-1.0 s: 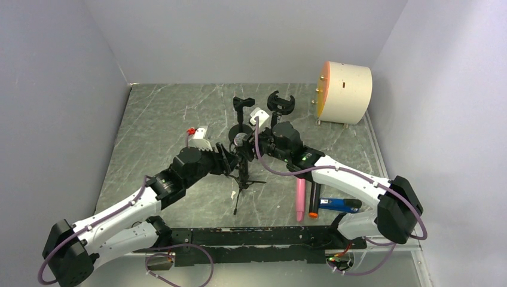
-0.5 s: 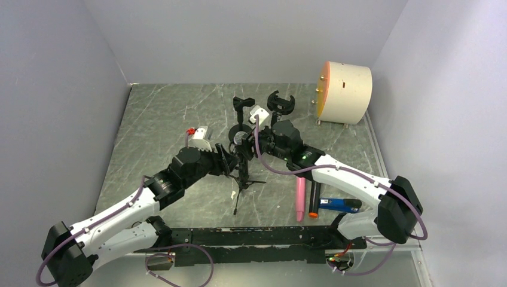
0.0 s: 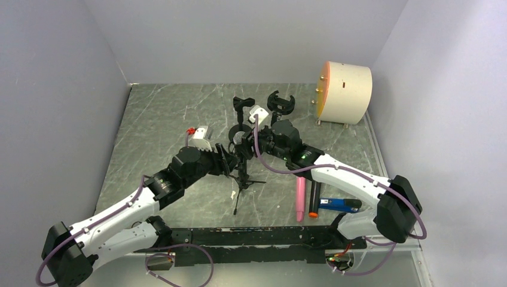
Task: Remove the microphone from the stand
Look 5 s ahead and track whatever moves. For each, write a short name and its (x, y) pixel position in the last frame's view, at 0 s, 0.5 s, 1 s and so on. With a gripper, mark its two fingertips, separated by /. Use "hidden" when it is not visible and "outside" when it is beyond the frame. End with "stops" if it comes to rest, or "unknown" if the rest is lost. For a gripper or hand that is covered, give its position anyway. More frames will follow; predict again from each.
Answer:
black microphone with silver mesh head: (242, 153) (244, 144) (254, 130) (264, 117) (277, 121) (287, 157) (282, 191) stops
robot's left gripper: (226, 157)/(239, 159) (225, 157)/(238, 159) (224, 161)/(237, 162) (221, 160)/(236, 162) (214, 152)/(231, 155) (200, 156)/(219, 159) (196, 157)/(216, 159) (195, 158)/(216, 160) (194, 158)/(214, 160) stops
robot's right gripper: (236, 144)/(245, 135) (239, 134)/(249, 124) (252, 119)/(264, 110) (262, 104)/(276, 94) (279, 104)/(294, 97) (285, 139)/(297, 133) (278, 169)/(288, 168) (279, 163)/(290, 163) (276, 165)/(288, 165) (273, 164)/(288, 165) (276, 180)/(286, 180)

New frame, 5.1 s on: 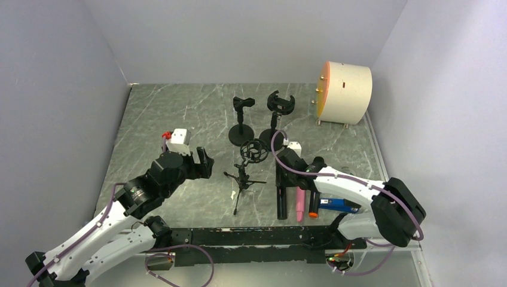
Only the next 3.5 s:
robot's left gripper: (191, 158)/(213, 160) (191, 158)/(213, 160) (191, 159)/(213, 161) (190, 160)/(213, 162) (181, 142)/(206, 146) (156, 136)/(179, 133) (156, 140)/(179, 138) (158, 145)/(181, 142)
robot's right gripper: (277, 180)/(287, 180) (280, 178)/(289, 178) (271, 164)/(284, 164) (260, 156)/(274, 155) (283, 135)/(306, 135) (308, 122)/(332, 123) (309, 130)/(332, 134) (313, 126)/(336, 129)

